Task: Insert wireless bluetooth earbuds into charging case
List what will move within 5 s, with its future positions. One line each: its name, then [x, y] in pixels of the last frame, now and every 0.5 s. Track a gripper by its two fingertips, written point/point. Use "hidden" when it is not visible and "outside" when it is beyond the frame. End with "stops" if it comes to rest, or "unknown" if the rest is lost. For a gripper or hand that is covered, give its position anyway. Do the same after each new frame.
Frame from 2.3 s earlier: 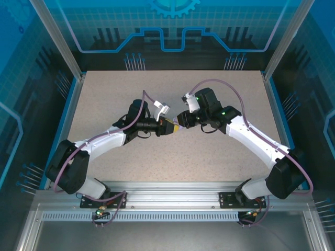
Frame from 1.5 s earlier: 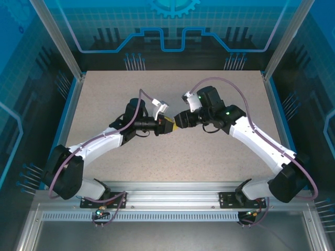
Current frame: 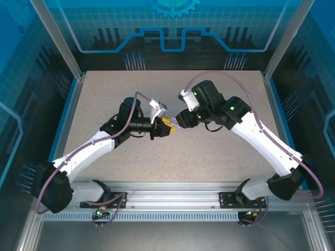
purple round charging case: [175, 123] [175, 123] [174, 123] [167, 121] [160, 119] [156, 120] stops
small purple earbud: [177, 123] hidden hidden hidden [162, 118] [159, 119] stops
robot's left gripper: [175, 125]/[176, 127] [175, 125]/[176, 128] [175, 124]/[176, 127] [173, 121]/[174, 124] [158, 121]/[160, 123] [154, 122]/[156, 124] stops
robot's right gripper: [178, 118]/[185, 114] [175, 120]/[181, 116] [175, 119]/[183, 115] [186, 112]/[197, 109] [187, 125]/[194, 124] [166, 138]/[172, 137] [163, 138]/[168, 137] [164, 134]/[170, 133] stops

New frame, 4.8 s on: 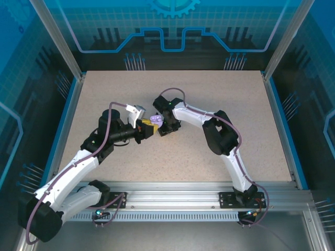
purple round charging case: [157, 121] [157, 121] [155, 121] [155, 121] [155, 121] [158, 123] [161, 126] [165, 126] [168, 123] [171, 119] [172, 117]
small purple earbud: [159, 120] [159, 120] [158, 120] [158, 120] [158, 120] [161, 122] [164, 125] [168, 125] [170, 124] hidden hidden
robot's left gripper: [155, 123]/[157, 125] [155, 123]/[156, 125] [154, 123]/[156, 125] [154, 123]/[156, 125] [154, 123]/[156, 125] [157, 124]/[159, 126] [160, 128]/[162, 129] [164, 128]/[166, 129] [169, 124]/[170, 125] [170, 118]/[172, 119] [171, 117]/[172, 119]
robot's right gripper: [164, 133]/[170, 131] [164, 131]/[170, 129] [164, 131]/[169, 129] [164, 131]/[167, 130] [168, 131]/[171, 130] [176, 129]/[179, 129] [179, 121]/[182, 121] [178, 109]/[181, 110] [175, 105]/[177, 105] [168, 107]/[171, 106] [167, 108]/[170, 107]

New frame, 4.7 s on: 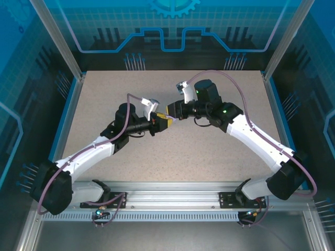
purple round charging case: [172, 118] [172, 117] [172, 117] hidden [173, 117] [175, 119] [176, 121] [177, 125] [177, 130] [177, 133] [177, 134]
robot's left gripper: [170, 117]/[172, 119] [171, 117]/[173, 119] [171, 116]/[173, 118] [171, 116]/[173, 118] [174, 120]/[175, 122] [175, 120]/[175, 123] [175, 121]/[176, 123] [177, 116]/[179, 117] [177, 128]/[179, 128] [177, 135]/[180, 135] [173, 136]/[180, 135]
robot's right gripper: [167, 107]/[170, 106] [167, 109]/[170, 108] [167, 110]/[171, 108] [167, 109]/[175, 106] [185, 101]/[193, 101] [178, 110]/[186, 110] [179, 109]/[186, 108] [191, 108]/[200, 108] [198, 112]/[208, 113] stops

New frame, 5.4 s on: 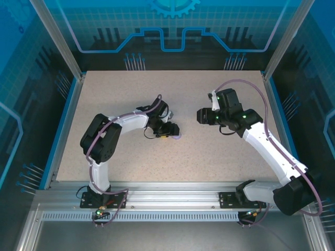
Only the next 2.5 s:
robot's left gripper: [169, 134]/[178, 134] [147, 117]/[159, 117] [122, 118]/[136, 118] [111, 121]/[126, 123] [111, 115]/[128, 117] [112, 117]/[129, 119]
robot's right gripper: [200, 114]/[209, 114] [218, 119]/[229, 120] [229, 127]/[242, 128] [226, 120]/[239, 121] [222, 116]/[235, 116] [218, 117]/[231, 116]

